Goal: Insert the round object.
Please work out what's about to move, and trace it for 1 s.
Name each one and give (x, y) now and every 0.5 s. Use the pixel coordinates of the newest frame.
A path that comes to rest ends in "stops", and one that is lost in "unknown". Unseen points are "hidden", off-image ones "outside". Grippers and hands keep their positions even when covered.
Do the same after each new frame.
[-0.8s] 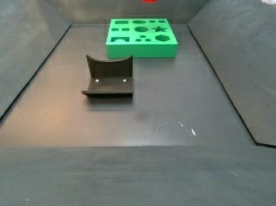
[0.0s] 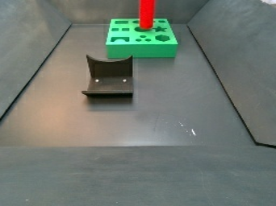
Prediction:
red cylinder peg: (147, 13) (142, 15) (142, 16)

